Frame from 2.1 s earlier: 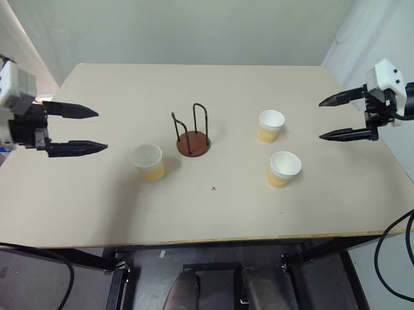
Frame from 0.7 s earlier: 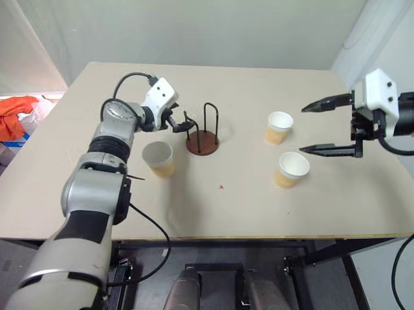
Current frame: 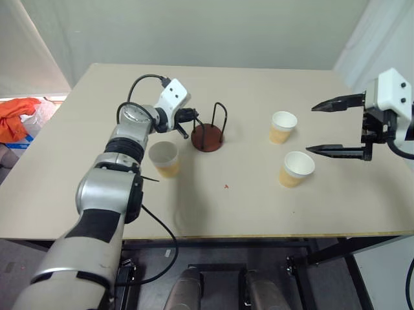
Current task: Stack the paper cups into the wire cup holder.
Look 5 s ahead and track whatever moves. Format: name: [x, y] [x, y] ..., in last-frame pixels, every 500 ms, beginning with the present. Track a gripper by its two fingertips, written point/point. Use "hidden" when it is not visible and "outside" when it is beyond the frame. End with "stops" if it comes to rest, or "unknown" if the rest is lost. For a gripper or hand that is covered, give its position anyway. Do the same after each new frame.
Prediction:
wire cup holder with wooden base: [208, 129] [235, 156] [241, 181] [237, 182] [234, 185] [232, 185] [229, 185] [229, 185] [228, 186] [223, 187] [222, 187]
yellow and white paper cup: [296, 169] [303, 173] [302, 171] [300, 171] [299, 171] [297, 170] [295, 169] [294, 168] [282, 157] [238, 137] [229, 162]
yellow and white paper cup: [283, 127] [289, 129] [288, 129] [286, 129] [285, 128] [282, 128] [280, 127] [279, 127] [278, 127] [274, 128] [272, 128]
yellow and white paper cup: [165, 160] [169, 162] [171, 161] [169, 161] [167, 162] [164, 162] [162, 163] [161, 163] [160, 163] [155, 165] [154, 165]
left gripper: [197, 112]/[199, 116] [228, 127]/[229, 130] [235, 154]/[236, 158] [223, 148]/[225, 163] [205, 142]/[208, 170] [169, 136]/[176, 165] [132, 129]/[144, 160] [119, 131]/[137, 162] [125, 137]/[143, 168] [134, 141]/[149, 172] [132, 142]/[148, 174]
right gripper: [311, 110]/[305, 149] [321, 132]/[322, 168] [317, 156]/[325, 196] [314, 154]/[320, 191] [310, 153]/[314, 187] [303, 156]/[307, 188] [296, 159]/[300, 188] [294, 163]/[295, 186] [289, 161]/[285, 169] [254, 139]/[248, 152] [242, 148]/[249, 169]

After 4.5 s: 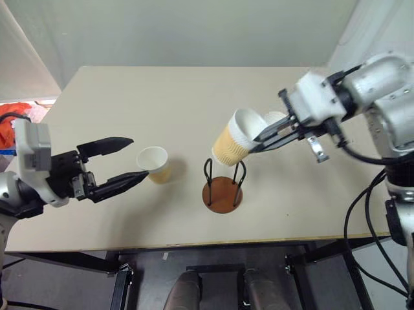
wire cup holder with wooden base: [223, 187] [222, 187] [222, 187] [224, 188] [221, 189] [220, 189] [217, 189] stops
yellow and white paper cup: [238, 137] [229, 162] [222, 182] [223, 183] [219, 184] [219, 184] [216, 184] stops
yellow and white paper cup: [274, 128] [272, 128] [271, 129] [275, 129] [272, 128] [271, 121] [260, 113] [232, 141] [219, 157] [221, 166] [216, 169]
yellow and white paper cup: [155, 165] [154, 165] [154, 166] [156, 165] [151, 167] [149, 167] [146, 168] stops
left gripper: [134, 141]/[149, 172] [132, 142]/[148, 174] [134, 139]/[152, 171] [152, 123]/[172, 153] [157, 123]/[176, 154] [147, 118]/[166, 152] [123, 122]/[135, 158] [119, 152]/[122, 185] [124, 155]/[128, 188] [124, 157]/[129, 190] [124, 151]/[129, 185]
right gripper: [254, 139]/[248, 152] [242, 148]/[249, 169] [240, 145]/[252, 171] [267, 106]/[264, 129] [270, 117]/[268, 134] [270, 122]/[268, 127] [264, 115]/[262, 122] [246, 147]/[245, 154] [230, 163]/[233, 168] [232, 169]/[237, 176] [218, 159]/[245, 191]

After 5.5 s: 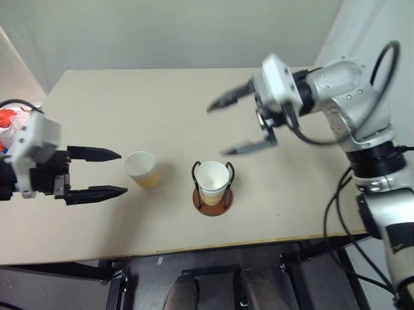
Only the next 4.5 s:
wire cup holder with wooden base: [213, 190] [217, 191] [218, 189] [222, 189] [221, 189] [225, 189] [229, 190] [229, 190] [223, 190] [223, 190]
yellow and white paper cup: [212, 185] [217, 187] [217, 185] [222, 185] [221, 184] [226, 185] [230, 185] [230, 185] [224, 185] [224, 185]
yellow and white paper cup: [212, 181] [217, 182] [218, 181] [222, 180] [222, 180] [226, 180] [231, 181] [230, 181] [224, 181] [224, 181]
yellow and white paper cup: [142, 170] [146, 169] [149, 167] [173, 150] [233, 108] [233, 133] [232, 158] [231, 176] [225, 176] [224, 176]
left gripper: [122, 157]/[128, 190] [152, 161]/[149, 192] [154, 170]/[155, 184] [172, 155]/[176, 163] [222, 110]/[228, 127] [225, 133]/[224, 147] [228, 156]/[220, 166] [229, 154]/[207, 177] [169, 156]/[162, 179] [122, 175]/[124, 193]
right gripper: [207, 110]/[221, 154] [210, 109]/[208, 148] [221, 122]/[220, 162] [266, 130]/[264, 173] [326, 128]/[313, 170] [331, 130]/[315, 170] [336, 132]/[316, 170] [332, 132]/[313, 169] [307, 137]/[297, 167] [300, 131]/[294, 158]

